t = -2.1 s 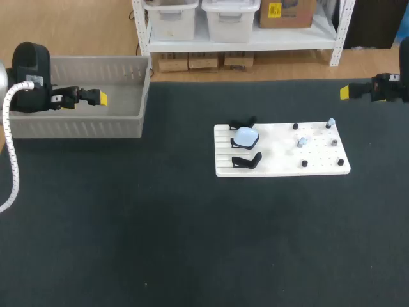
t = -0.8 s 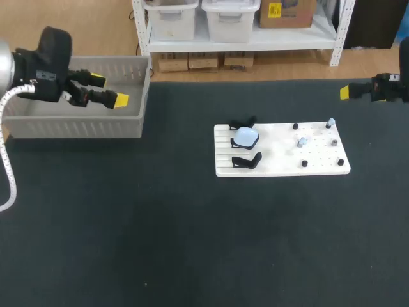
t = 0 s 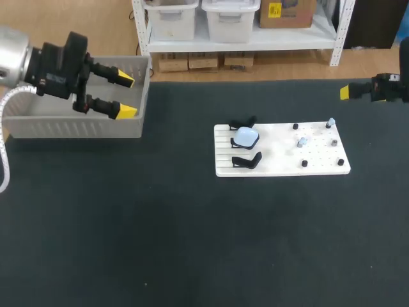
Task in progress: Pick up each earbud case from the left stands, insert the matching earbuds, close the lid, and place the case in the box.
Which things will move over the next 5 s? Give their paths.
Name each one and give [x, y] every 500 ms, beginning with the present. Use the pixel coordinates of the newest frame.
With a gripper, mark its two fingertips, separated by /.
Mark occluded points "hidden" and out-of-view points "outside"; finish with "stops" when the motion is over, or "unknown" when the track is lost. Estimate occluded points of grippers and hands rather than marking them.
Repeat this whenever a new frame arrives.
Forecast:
robot's left gripper: [132, 84]/[134, 111] [140, 93]/[142, 119] [178, 105]/[177, 132] [206, 112]/[202, 137] [215, 123]/[214, 141] [225, 131]/[224, 148] [229, 130]/[229, 146] [234, 132]/[234, 145] [238, 133]/[237, 145] [242, 132]/[242, 143] [245, 134]/[244, 143]

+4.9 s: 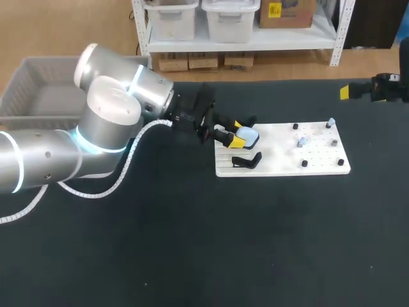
light blue earbud case: [246, 136] [246, 132] [238, 119] [236, 116] [242, 122] stops
robot's left gripper: [245, 133]/[244, 143] [245, 132]/[245, 138] [237, 114]/[236, 121] [236, 116]/[235, 123] [242, 122]/[242, 129] stops
robot's right gripper: [343, 96]/[371, 98] [343, 96]/[371, 98] [343, 96]/[371, 98] [343, 96]/[371, 98] [343, 96]/[371, 98] [343, 96]/[371, 98] [327, 96]/[355, 92] [294, 121]/[322, 114] [258, 134]/[287, 125] [245, 136]/[275, 127] [242, 135]/[272, 128]

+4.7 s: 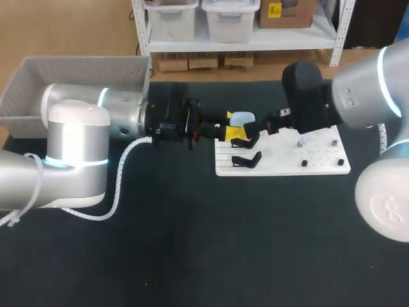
robot's right gripper: [242, 134]/[272, 126] [242, 133]/[272, 127] [244, 132]/[273, 126] [244, 131]/[273, 126] [243, 128]/[272, 123] [244, 125]/[274, 121] [248, 105]/[278, 98] [279, 92]/[309, 77] [305, 100]/[337, 81] [319, 114]/[352, 97] [320, 121]/[347, 105]

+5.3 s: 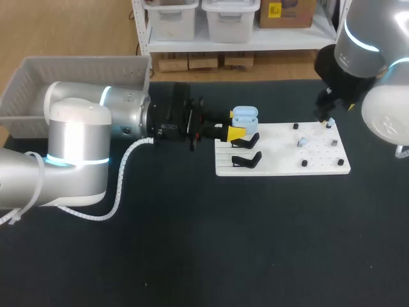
light blue earbud: [331, 122] [331, 122] [331, 122] [331, 122] [331, 122] [331, 122] [331, 122] [331, 122] [323, 113] [294, 109] [284, 108]
robot's right gripper: [322, 122]/[345, 108] [329, 125]/[342, 117] [326, 126]/[339, 118] [325, 127]/[338, 119] [326, 126]/[337, 119] [326, 127]/[336, 121] [328, 126]/[336, 121] [329, 124]/[335, 120] [324, 115]/[330, 111] [288, 104]/[296, 103] [280, 111]/[289, 109]

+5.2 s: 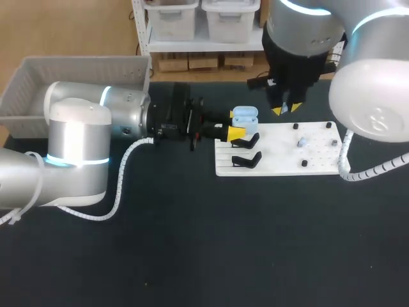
light blue earbud: [284, 109] [269, 110] [254, 112] [246, 113] [244, 114] [244, 112] [244, 113] [246, 114] [248, 116] [249, 118] [250, 119]
robot's right gripper: [281, 111]/[289, 109] [274, 112]/[283, 112] [249, 118]/[258, 119] [245, 116]/[254, 117] [244, 114]/[251, 117] [244, 113]/[250, 116] [245, 112]/[252, 116] [247, 113]/[253, 116] [247, 116]/[254, 120] [251, 103]/[275, 113] [298, 117]/[318, 123]

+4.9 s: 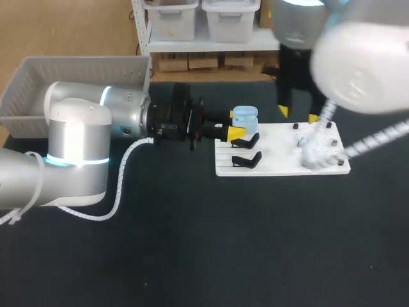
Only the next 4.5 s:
light blue earbud: [302, 141] [302, 141] [302, 141] [302, 141] [302, 141] [302, 141] [302, 142] [305, 134] [291, 122] [273, 110]
robot's right gripper: [292, 115]/[311, 121] [297, 119]/[321, 127] [300, 135]/[323, 142] [299, 139]/[315, 144] [300, 142]/[313, 147] [299, 142]/[309, 145] [300, 143]/[307, 145] [302, 136]/[309, 138] [303, 111]/[311, 113] [272, 100]/[281, 100]

